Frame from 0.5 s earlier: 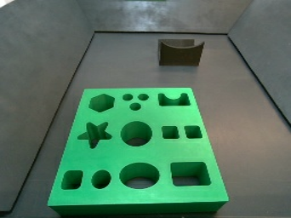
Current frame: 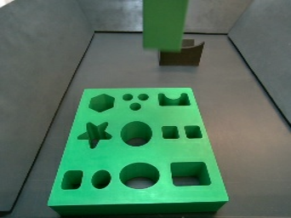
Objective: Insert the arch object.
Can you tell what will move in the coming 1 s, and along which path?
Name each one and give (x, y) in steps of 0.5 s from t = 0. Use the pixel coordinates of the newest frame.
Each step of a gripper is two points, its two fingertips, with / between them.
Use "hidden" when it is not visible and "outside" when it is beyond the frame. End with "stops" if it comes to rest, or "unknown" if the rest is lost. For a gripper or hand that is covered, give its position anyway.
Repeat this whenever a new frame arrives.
green arch block: (165, 16) (180, 59) (178, 74)
robot gripper: outside (162, 59)/(208, 59) (159, 67)/(201, 68)

